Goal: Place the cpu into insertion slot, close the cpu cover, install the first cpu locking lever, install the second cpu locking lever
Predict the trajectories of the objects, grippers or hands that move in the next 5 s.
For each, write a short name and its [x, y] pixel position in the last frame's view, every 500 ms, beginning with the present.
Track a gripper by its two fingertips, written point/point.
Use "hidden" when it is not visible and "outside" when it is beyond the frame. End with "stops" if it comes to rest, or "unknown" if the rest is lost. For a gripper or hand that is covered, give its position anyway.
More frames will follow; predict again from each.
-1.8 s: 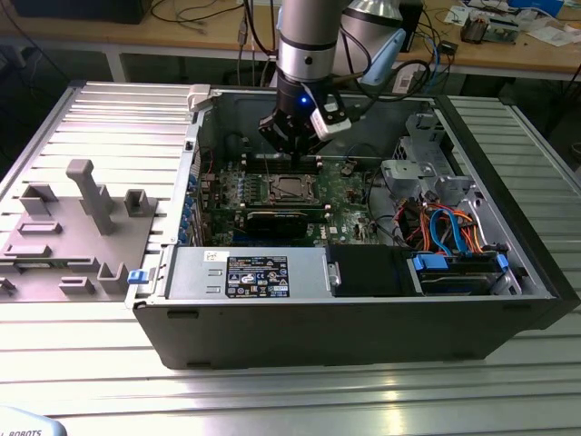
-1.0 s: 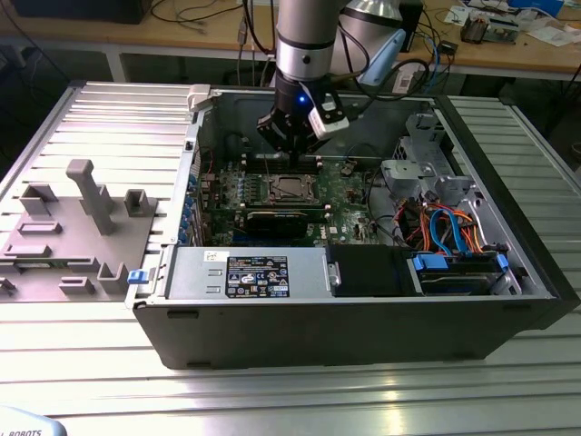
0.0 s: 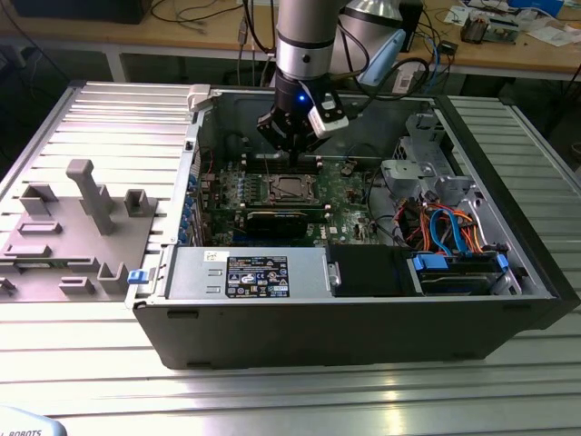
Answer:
gripper: [293, 167]/[293, 167] [293, 167]/[293, 167] [293, 166]/[293, 166] [293, 166]/[293, 166] [293, 166]/[293, 166] [293, 166]/[293, 166] [293, 166]/[293, 166] [293, 165]/[292, 165] [283, 164]/[283, 164] [280, 164]/[279, 164] [278, 164]/[277, 163]

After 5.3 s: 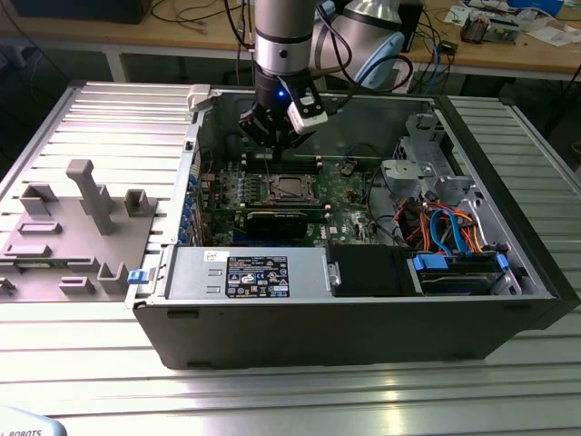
gripper: [278, 163]/[277, 163] [278, 163]/[277, 163] [278, 162]/[277, 162] [277, 162]/[277, 162] [277, 161]/[276, 161] [276, 161]/[276, 161] [274, 161]/[274, 161] [269, 161]/[268, 161] [265, 161]/[264, 161] [264, 159]/[264, 159] [261, 157]/[260, 157]

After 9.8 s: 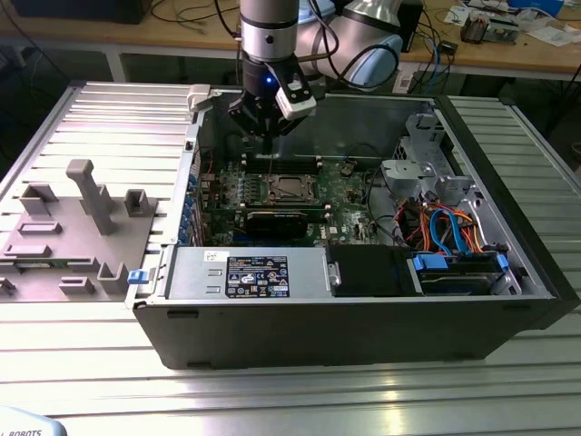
metal CPU locking lever: [271, 159] [277, 162] [283, 165] stops
gripper: [268, 152]/[268, 152] [270, 153]/[270, 153] [273, 153]/[273, 153] [274, 154]/[274, 154] [275, 155]/[275, 155] [276, 156]/[276, 156] [277, 156]/[277, 156] [278, 157]/[278, 157] stops

